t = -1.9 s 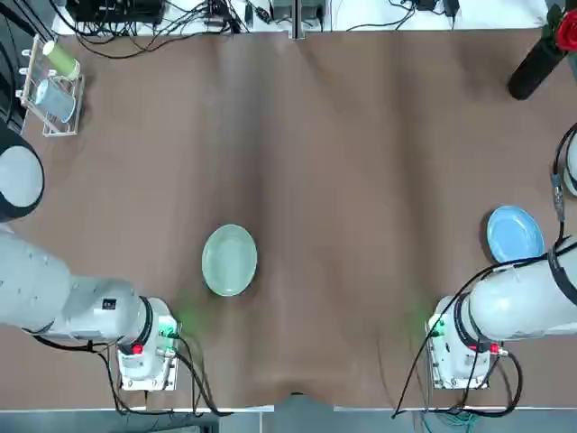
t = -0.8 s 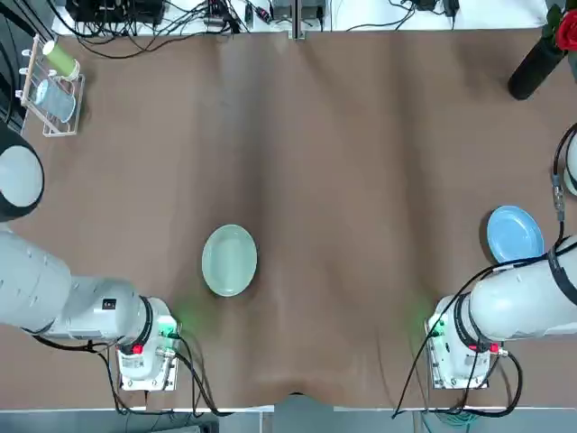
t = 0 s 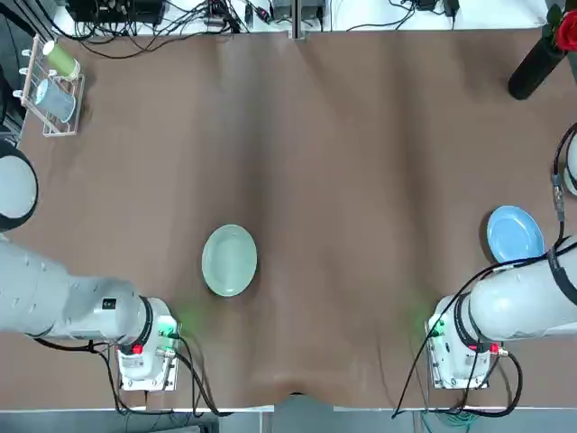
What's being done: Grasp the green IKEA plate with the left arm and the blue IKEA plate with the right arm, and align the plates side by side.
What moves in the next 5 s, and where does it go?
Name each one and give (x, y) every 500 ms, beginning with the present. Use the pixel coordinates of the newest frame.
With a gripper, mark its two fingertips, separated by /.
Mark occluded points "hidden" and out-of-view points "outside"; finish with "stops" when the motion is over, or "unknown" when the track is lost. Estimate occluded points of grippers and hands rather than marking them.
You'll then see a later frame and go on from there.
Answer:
green plate: (229, 260) (229, 260) (229, 260) (229, 260) (229, 260) (229, 260) (230, 259) (231, 258) (235, 246) (236, 215) (235, 190)
blue plate: (516, 237) (516, 237) (516, 237) (516, 237) (516, 237) (516, 237) (516, 237) (516, 237) (516, 237) (506, 234) (480, 220)
left gripper: outside (89, 50)/(122, 50) (113, 90)/(145, 90) (142, 143)/(173, 147) (171, 190)/(200, 198) (199, 215)/(226, 221) (215, 229)/(240, 233) (222, 234)/(247, 237) (226, 223)/(250, 226) (226, 192)/(250, 193) (228, 168)/(253, 168)
right gripper: outside outside outside outside (479, 40)/(513, 47) (491, 102)/(521, 115) (496, 152)/(523, 167) (496, 193)/(519, 207) (492, 222)/(513, 235) (479, 219)/(499, 230) (453, 204)/(472, 214)

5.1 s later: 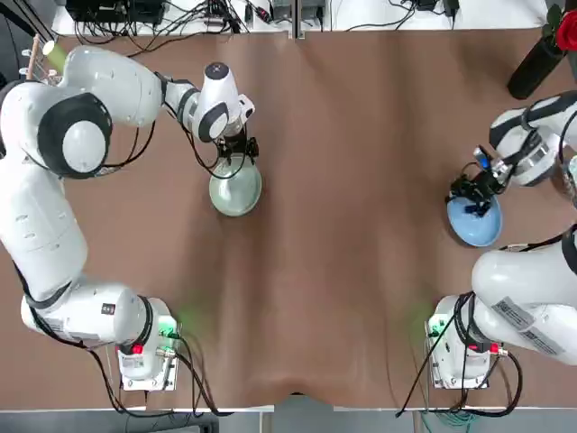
green plate: (235, 185) (235, 176) (234, 169) (234, 172) (239, 170) (252, 161) (261, 154) (271, 155) (282, 161) (288, 163) (288, 163)
blue plate: (474, 216) (459, 210) (442, 205) (417, 201) (388, 198) (371, 194) (364, 193) (360, 192) stops
left gripper: (229, 163)/(253, 163) (234, 160)/(258, 160) (239, 159)/(263, 158) (248, 164)/(270, 163) (259, 163)/(282, 160) (272, 153)/(296, 149) (282, 158)/(304, 153) (291, 166)/(313, 161) (299, 177)/(323, 172) (305, 182)/(327, 176) (305, 178)/(327, 173)
right gripper: (447, 200)/(466, 210) (426, 186)/(445, 198) (405, 173)/(423, 187) (383, 166)/(399, 181) (357, 160)/(371, 176) (342, 156)/(356, 172) (335, 155)/(350, 171) (332, 154)/(348, 170) stops

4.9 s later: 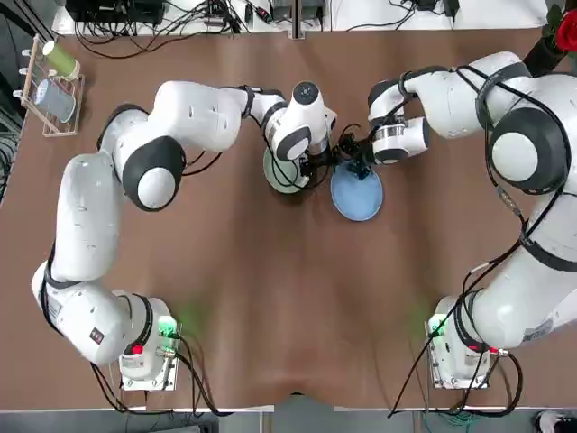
blue plate: (357, 190) (358, 183) (360, 174) (358, 173) (351, 171) (344, 168) (341, 166) stops
left gripper: (307, 181)/(328, 176) (297, 166)/(322, 160) (263, 139)/(290, 137) (230, 101)/(259, 100) (200, 68)/(230, 65) (172, 49)/(203, 48) (148, 37)/(177, 35) outside outside outside outside
right gripper: (330, 152)/(347, 168) (325, 148)/(340, 166) (325, 148)/(337, 167) (323, 146)/(335, 165) (318, 141)/(328, 161) (312, 138)/(321, 158) (308, 135)/(317, 156) (305, 133)/(315, 155) (306, 133)/(316, 155) (308, 128)/(319, 149) (310, 115)/(322, 134)

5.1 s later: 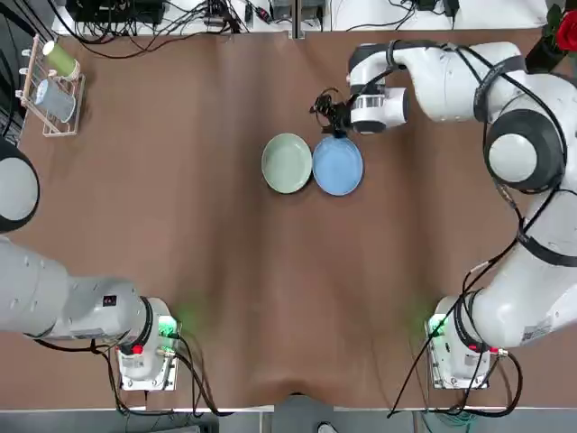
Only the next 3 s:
right gripper: (310, 112)/(323, 131) (331, 79)/(346, 91) (379, 65)/(391, 72) (426, 50)/(448, 55) (463, 33)/(491, 34) (478, 22)/(510, 20) (483, 16)/(518, 12)

